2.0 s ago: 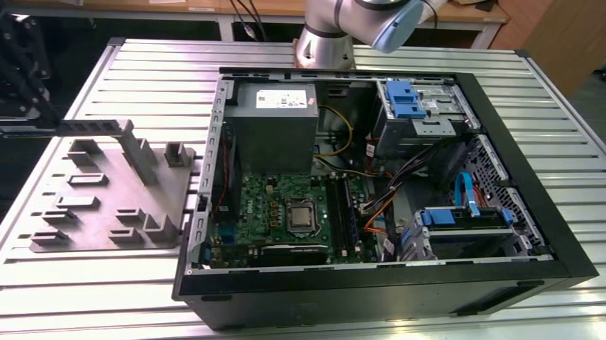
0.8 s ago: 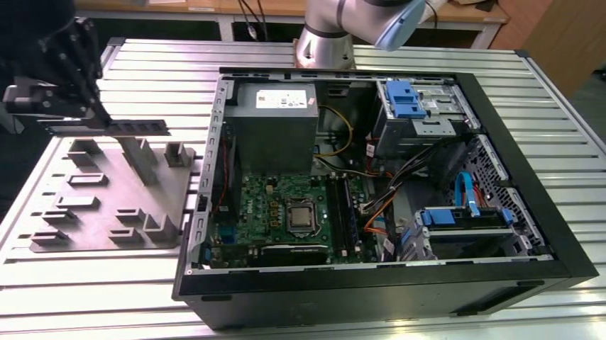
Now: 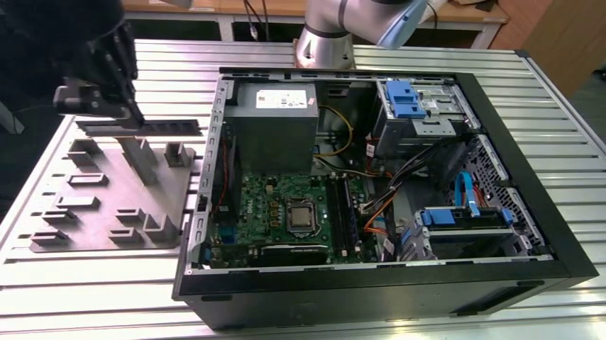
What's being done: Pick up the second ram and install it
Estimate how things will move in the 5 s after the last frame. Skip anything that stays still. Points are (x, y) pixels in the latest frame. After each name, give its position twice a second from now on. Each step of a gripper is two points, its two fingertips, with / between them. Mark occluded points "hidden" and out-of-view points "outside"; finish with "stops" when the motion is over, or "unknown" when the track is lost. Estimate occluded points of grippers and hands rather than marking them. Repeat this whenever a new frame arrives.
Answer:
RAM stick: (138, 127) (158, 127) (179, 127) (199, 127) (219, 127) (239, 127) (258, 127) (277, 127) (293, 128) (302, 129) (312, 130)
gripper: (129, 124)/(129, 125) (151, 124)/(150, 125) (171, 124)/(171, 125) (192, 124)/(191, 125) (212, 124)/(212, 125) (232, 124)/(232, 125) (252, 124)/(252, 125) (271, 124)/(271, 125) (291, 124)/(291, 125) (310, 124)/(310, 126) (317, 124)/(317, 126)

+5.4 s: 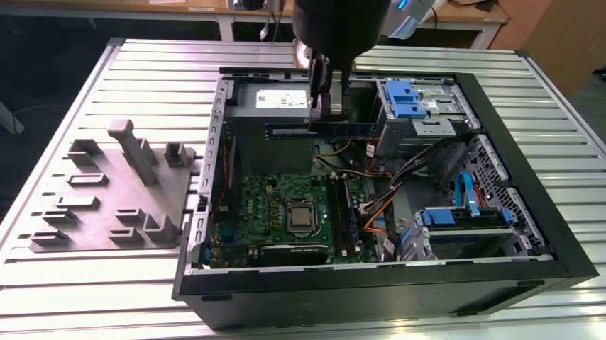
RAM stick: (320, 131) (319, 136) (318, 140) (317, 144) (316, 148) (316, 152) (315, 157) stops
gripper: (317, 126)/(317, 127) (316, 131)/(316, 133) (316, 136)/(316, 137) (315, 139)/(315, 140) (315, 144)/(315, 145) (314, 148)/(314, 150) (314, 153)/(314, 154) stops

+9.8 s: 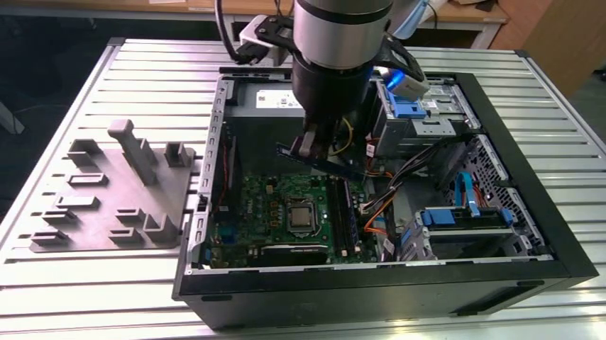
gripper: (318, 160)/(317, 161) (319, 160)/(318, 161) (320, 161)/(319, 162) (321, 162)/(320, 163) (321, 163)/(321, 164) (322, 164)/(321, 164) (323, 165)/(322, 165) (324, 166)/(323, 166) stops

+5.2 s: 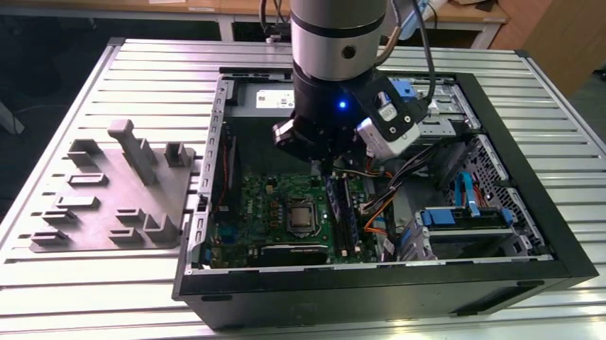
RAM stick: (326, 172) (326, 173) (326, 173) (326, 173) (325, 173) (325, 174) (332, 175) (340, 175) (344, 180) (343, 185) (342, 189)
gripper: (326, 170)/(325, 170) (326, 171)/(325, 171) (326, 172)/(325, 172) (326, 172)/(325, 172) (323, 172)/(322, 172) (324, 172)/(322, 172) (331, 173)/(330, 173) (340, 174)/(339, 174) (343, 179)/(342, 179) (342, 182)/(341, 182) (341, 185)/(340, 185)

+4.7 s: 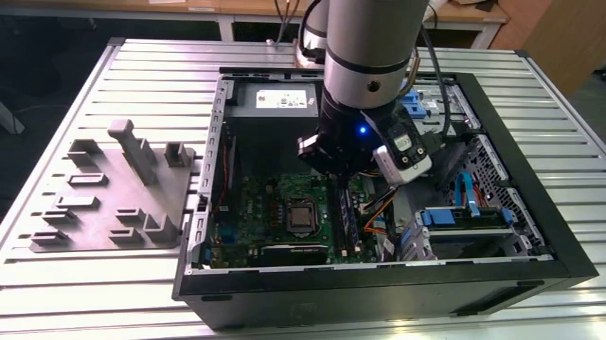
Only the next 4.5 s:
RAM stick: (343, 187) (342, 191) (341, 194) (340, 198) (339, 201) (339, 202) stops
gripper: (342, 183)/(341, 183) (341, 187)/(340, 187) (340, 190)/(339, 190) (339, 193)/(338, 193) (339, 196)/(337, 196) (340, 197)/(338, 197) stops

